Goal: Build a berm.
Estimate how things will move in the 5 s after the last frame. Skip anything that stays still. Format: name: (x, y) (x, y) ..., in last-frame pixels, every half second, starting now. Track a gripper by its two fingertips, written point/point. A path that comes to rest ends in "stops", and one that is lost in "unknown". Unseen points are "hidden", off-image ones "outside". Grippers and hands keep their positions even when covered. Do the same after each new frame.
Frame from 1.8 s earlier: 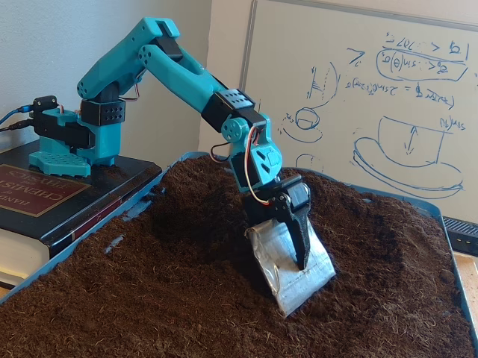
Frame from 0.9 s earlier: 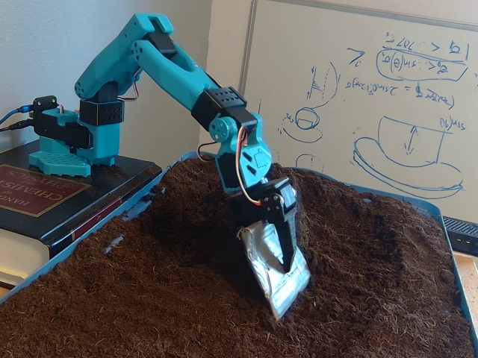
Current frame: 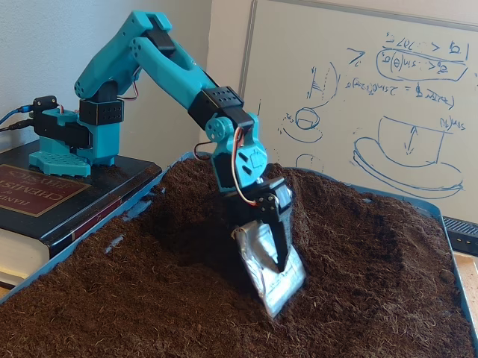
silver scoop blade: (270, 265) (238, 252) (273, 214) (216, 118) (173, 177) (178, 205) (201, 193) (223, 180) (234, 174) (219, 165) (208, 167)
black gripper: (281, 271)/(275, 274) (247, 262)/(241, 263) (285, 222)/(279, 225) (222, 129)/(217, 130) (177, 186)/(171, 185) (193, 217)/(179, 216) (216, 204)/(203, 204) (239, 191)/(226, 192) (248, 179)/(238, 182) (228, 169)/(220, 170) (214, 175)/(207, 173)

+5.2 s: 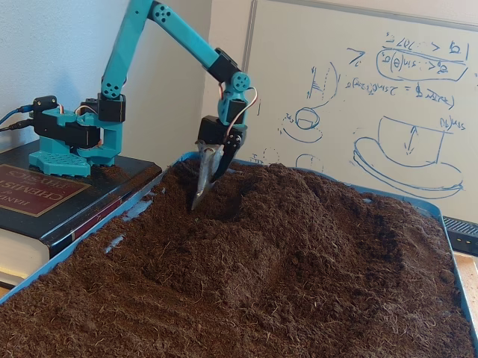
silver scoop blade: (207, 173) (219, 174) (236, 169) (268, 136) (248, 118) (164, 138) (145, 180) (147, 202) (152, 220) (167, 228) (190, 224)
black gripper: (211, 181)/(205, 179) (225, 181)/(218, 180) (245, 175)/(236, 174) (276, 143)/(269, 144) (257, 124)/(250, 126) (170, 150)/(164, 149) (151, 188)/(144, 187) (154, 208)/(146, 207) (161, 229)/(152, 228) (179, 239)/(168, 237) (203, 236)/(190, 235)

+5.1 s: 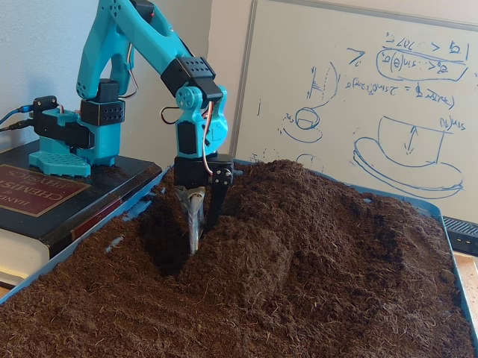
silver scoop blade: (194, 223) (206, 218) (222, 209) (261, 194) (325, 179) (360, 208) (336, 259) (308, 246) (289, 237) (318, 188) (331, 196)
black gripper: (208, 235)/(195, 234) (222, 228)/(208, 228) (237, 221)/(224, 221) (275, 202)/(265, 205) (338, 182)/(331, 187) (373, 209)/(367, 214) (349, 263)/(342, 267) (319, 253)/(312, 255) (299, 244)/(291, 246) (328, 194)/(321, 197) (342, 201)/(335, 204)

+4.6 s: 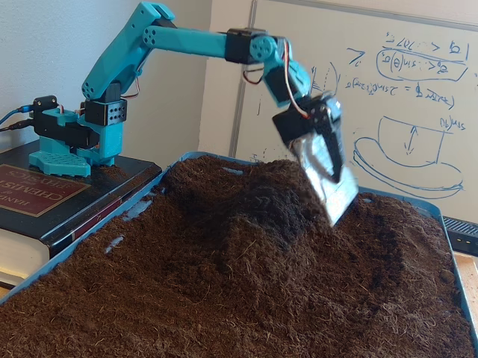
silver scoop blade: (326, 176) (333, 200) (340, 225) (321, 223) (307, 211) (309, 187) (306, 161) (295, 193) (313, 261) (304, 274) (289, 259)
black gripper: (336, 182)/(329, 185) (343, 206)/(336, 209) (350, 229)/(343, 232) (331, 227)/(323, 229) (317, 217)/(309, 219) (320, 190)/(313, 193) (318, 169)/(311, 173) (308, 206)/(301, 209) (325, 267)/(318, 271) (315, 280)/(308, 282) (298, 264)/(291, 266)

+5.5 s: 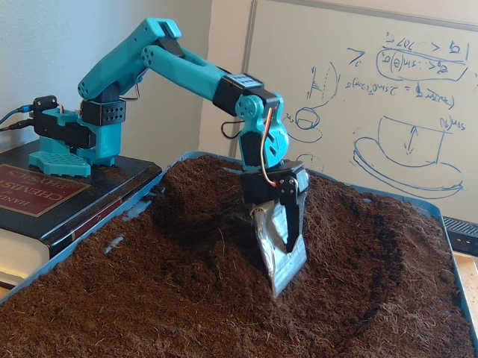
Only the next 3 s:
silver scoop blade: (279, 247) (270, 162) (223, 110) (191, 143) (165, 169) stops
black gripper: (289, 252)/(282, 254) (279, 171)/(273, 172) (234, 120)/(228, 122) (200, 150)/(194, 153) (174, 173)/(168, 176) (177, 170)/(170, 174) (177, 170)/(170, 174)

